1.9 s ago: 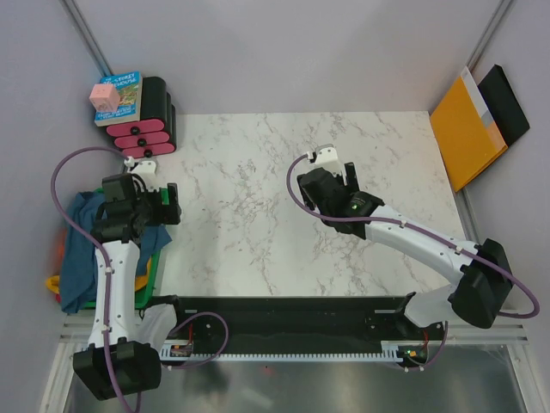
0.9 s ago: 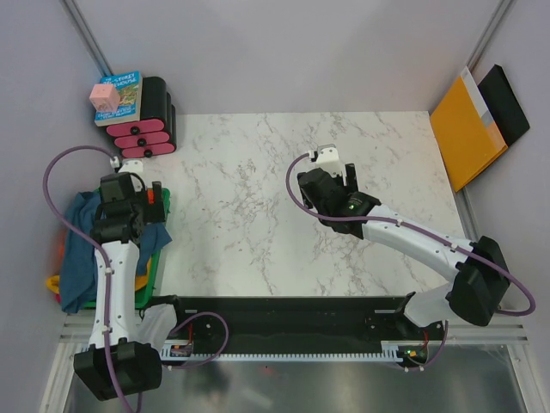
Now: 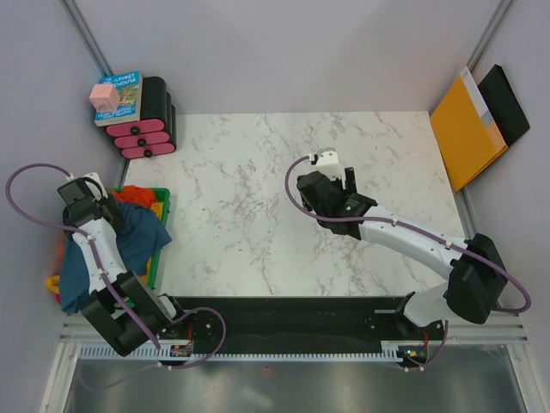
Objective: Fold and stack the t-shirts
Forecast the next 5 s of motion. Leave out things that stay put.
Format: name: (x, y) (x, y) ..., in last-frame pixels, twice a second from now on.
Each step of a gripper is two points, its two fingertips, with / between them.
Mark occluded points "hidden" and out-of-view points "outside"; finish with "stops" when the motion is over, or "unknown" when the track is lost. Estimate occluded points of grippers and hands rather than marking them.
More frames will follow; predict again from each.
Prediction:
blue t-shirt: (105, 246) (108, 246) (163, 207) (238, 205) (252, 209) (253, 208) (253, 206) (253, 206) (256, 206) (263, 206) (268, 206)
robot's left gripper: (102, 230)/(119, 224) (111, 220)/(111, 220) (171, 100)/(171, 100) (261, 110)/(261, 110) (236, 133)/(236, 133) (209, 131)/(234, 144) (168, 169)/(198, 177) (164, 198)/(194, 205) (168, 212)/(196, 218) (167, 220)/(193, 225) (187, 216)/(206, 219)
robot's right gripper: (315, 194)/(345, 189) (313, 197)/(343, 192) (311, 191)/(341, 186) (321, 180)/(353, 178) (322, 195)/(353, 192) (317, 203)/(347, 198) (317, 191)/(345, 189) (325, 178)/(346, 179) (330, 195)/(334, 195) (346, 191)/(346, 191) (351, 192)/(351, 192)

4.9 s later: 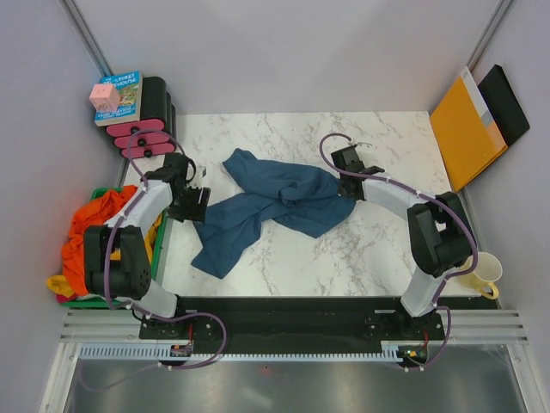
blue t-shirt: (268, 206) (268, 206) (271, 180) (286, 152) (299, 178) (299, 196) stops
robot's left gripper: (185, 220)/(204, 223) (197, 224)/(206, 225) (195, 196)/(195, 196) (166, 94)/(166, 94) (175, 141)/(175, 141) (187, 142)/(200, 143) (174, 147)/(198, 150) (177, 188)/(200, 190) (178, 194)/(201, 196) (179, 198)/(201, 200) (175, 207)/(198, 209)
robot's right gripper: (351, 192)/(351, 192) (351, 192)/(351, 192) (359, 173)/(359, 173) (403, 106)/(403, 106) (411, 137)/(411, 137) (381, 142)/(391, 146) (378, 155)/(397, 163) (372, 220)/(386, 230) (381, 243)/(395, 253) (380, 243)/(381, 243) (383, 250)/(383, 250)

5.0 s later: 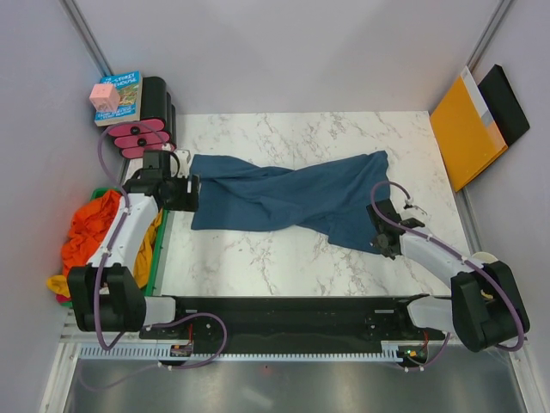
blue t-shirt: (299, 198) (299, 198) (299, 198) (299, 198) (299, 198) (294, 188) (295, 177) (291, 182) (290, 204) (296, 209) (286, 170)
robot's left gripper: (174, 205)/(197, 207) (190, 222)/(206, 223) (190, 229)/(206, 230) (192, 228)/(203, 228) (197, 226)/(197, 226) (172, 153)/(172, 153) (154, 139)/(154, 139) (94, 134)/(94, 134) (76, 142)/(76, 142) (165, 145)/(165, 145) (176, 106)/(176, 106)
robot's right gripper: (383, 249)/(383, 249) (382, 250)/(382, 250) (381, 247)/(381, 247) (381, 248)/(381, 248) (380, 248)/(380, 248) (402, 161)/(402, 161) (440, 120)/(440, 120) (503, 81)/(503, 81) outside (422, 93)/(422, 93) (394, 52)/(394, 52)

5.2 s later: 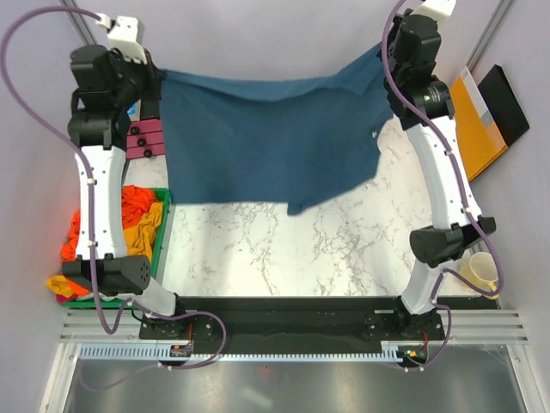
blue t-shirt: (273, 138) (313, 159) (324, 185) (292, 221) (288, 208) (283, 201) (282, 201) (282, 201) (282, 203) (281, 204) (280, 208)
robot's left gripper: (164, 72)/(164, 72) (101, 88)/(101, 88) (133, 119)/(133, 119) (186, 132)/(186, 132) (193, 129)/(193, 129) (187, 125)/(187, 125) (185, 120)/(185, 120) (185, 120)/(185, 120) (185, 134)/(185, 134) (183, 131)/(183, 131) (172, 139)/(172, 139)
robot's right gripper: (397, 32)/(397, 32) (543, 16)/(543, 16) (485, 36)/(485, 36) (386, 77)/(386, 77) (366, 94)/(366, 94) (352, 83)/(352, 83) (348, 97)/(348, 97) (353, 93)/(353, 93) (376, 125)/(376, 125) (357, 107)/(357, 107) (359, 113)/(359, 113)

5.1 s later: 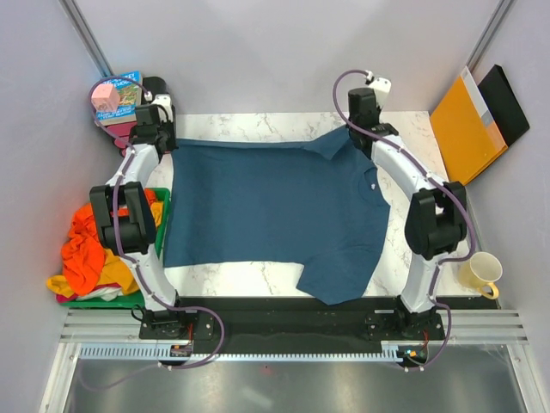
blue t-shirt: (280, 209) (280, 215) (280, 218) (280, 219) (281, 219) (281, 220) (281, 221) (281, 222) (281, 222) (282, 220) (291, 207)
robot's left gripper: (172, 142)/(172, 142) (172, 152)/(172, 152) (178, 179)/(178, 179) (175, 180)/(175, 180) (170, 174)/(170, 174) (175, 188)/(175, 188) (176, 186)/(176, 186) (175, 187)/(179, 187) (167, 156)/(174, 156) (195, 172)/(195, 172) (202, 161)/(202, 161)
robot's right gripper: (362, 120)/(362, 120) (369, 159)/(369, 159) (370, 168)/(370, 168) (373, 173)/(373, 173) (376, 177)/(376, 177) (373, 197)/(373, 197) (372, 194)/(372, 194) (373, 205)/(376, 206) (364, 160)/(366, 160) (347, 172)/(347, 172) (354, 159)/(354, 159)

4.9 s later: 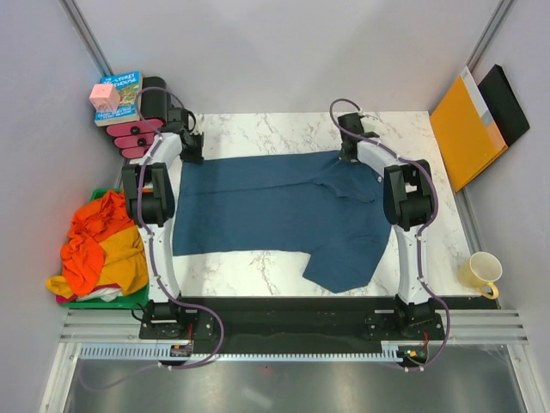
blue t-shirt: (290, 210) (298, 190) (304, 189) stops
robot's left gripper: (201, 163)/(201, 163) (209, 147)/(209, 147) (209, 146)/(215, 146) (198, 141)/(207, 142) (190, 180)/(196, 180) (192, 182)/(198, 182) (193, 183)/(198, 183) (194, 186)/(199, 186) (194, 187)/(199, 187) stops
robot's right gripper: (353, 161)/(353, 161) (359, 142)/(359, 142) (360, 136)/(368, 142) (342, 147)/(355, 152) (349, 180)/(358, 182) (346, 178)/(355, 180) (348, 170)/(356, 172) (352, 170)/(353, 170) (353, 175)/(353, 175) (350, 184)/(351, 184) (346, 147)/(356, 150)

